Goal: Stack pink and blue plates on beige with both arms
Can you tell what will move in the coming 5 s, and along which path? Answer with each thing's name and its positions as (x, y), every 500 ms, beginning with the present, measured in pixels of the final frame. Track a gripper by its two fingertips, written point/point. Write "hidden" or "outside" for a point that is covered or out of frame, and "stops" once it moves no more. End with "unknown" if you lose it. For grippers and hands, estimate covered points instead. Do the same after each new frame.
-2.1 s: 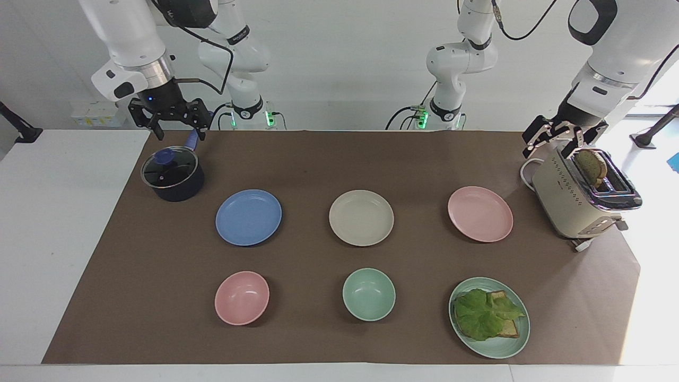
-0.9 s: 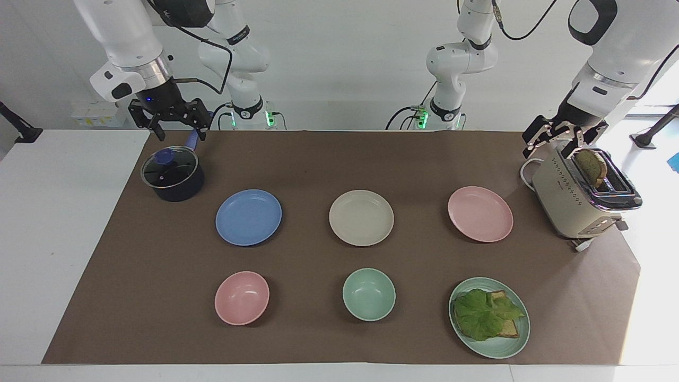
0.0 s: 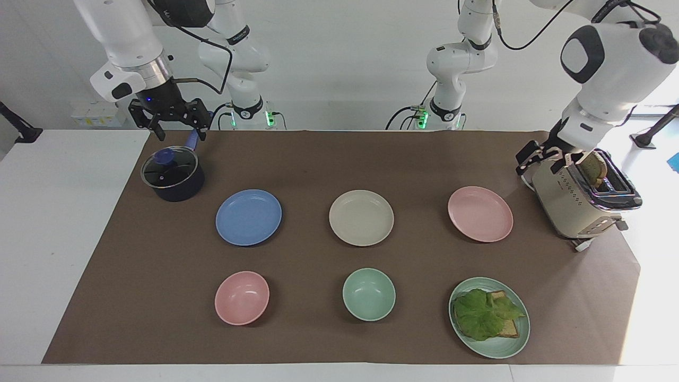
pink plate: (480, 213) (480, 213) (480, 213) (480, 213) (477, 208) (457, 203) (397, 208) (363, 216) stops
robot's left gripper: (521, 172)/(553, 171) (490, 208)/(516, 205) (492, 211)/(516, 207) (499, 210)/(514, 207) (506, 206)/(507, 206) (497, 192)/(498, 192) (421, 194)/(422, 193) (393, 208)/(395, 208) (398, 212)/(417, 207) (494, 200)/(525, 198) (518, 169)/(554, 168)
robot's right gripper: (164, 138)/(202, 138) (164, 138)/(202, 138) (164, 138)/(202, 138) (164, 138)/(202, 138) (164, 138)/(202, 138) (164, 138)/(202, 138) (164, 138)/(202, 138) (164, 138)/(202, 138) (162, 142)/(200, 142) (170, 163)/(207, 164) (188, 195)/(221, 196)

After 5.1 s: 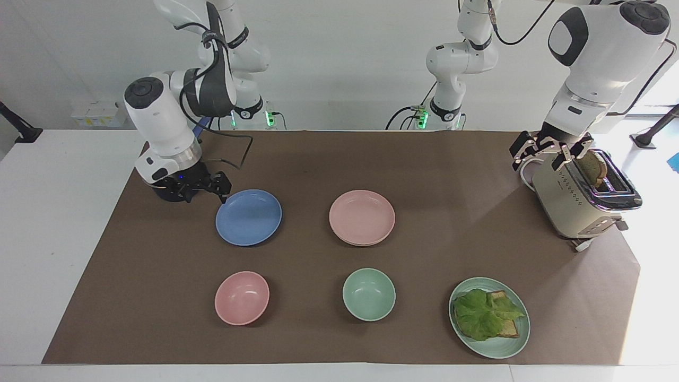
blue plate: (248, 218) (248, 218) (248, 218) (249, 217) (257, 215) (287, 210) (326, 202) (349, 206) (357, 214) stops
robot's right gripper: (190, 200)/(222, 200) (204, 213)/(233, 212) (209, 218)/(232, 216) (217, 219)/(220, 218) (220, 220)/(221, 219) (255, 210)/(257, 209) (291, 200)/(293, 200) (316, 207)/(317, 207) (323, 213)/(325, 213) (321, 212)/(335, 211) (268, 215)/(299, 214)

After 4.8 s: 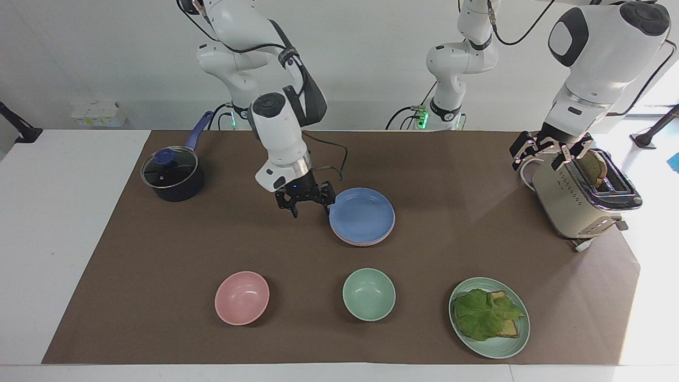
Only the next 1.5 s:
robot's right gripper: (297, 216)/(326, 214) (210, 195)/(243, 198) (164, 151)/(201, 155) (165, 139)/(204, 143)

